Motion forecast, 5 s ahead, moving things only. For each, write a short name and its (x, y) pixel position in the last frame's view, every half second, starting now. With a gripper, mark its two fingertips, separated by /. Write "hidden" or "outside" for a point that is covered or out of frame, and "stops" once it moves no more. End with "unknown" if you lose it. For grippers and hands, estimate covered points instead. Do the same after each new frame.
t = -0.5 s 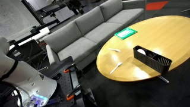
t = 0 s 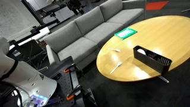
gripper: (83, 13)/(78, 14) (93, 19)/(89, 18) (104, 30)/(101, 26) (106, 35)/(105, 30) (107, 37)/(106, 32) (111, 45)/(111, 40) (112, 50)/(113, 44) (113, 51)/(115, 46) (115, 52)/(116, 48) (117, 50)/(117, 49) (116, 48)/(116, 47)

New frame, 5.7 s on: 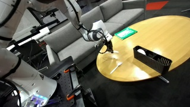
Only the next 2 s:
white plastic fork: (113, 51) (109, 58) (107, 58) (107, 60) (107, 60)
gripper: (113, 53)/(113, 52) (108, 60)/(108, 59) (106, 59)/(106, 58) (107, 59)/(107, 54) (104, 55)/(105, 48)

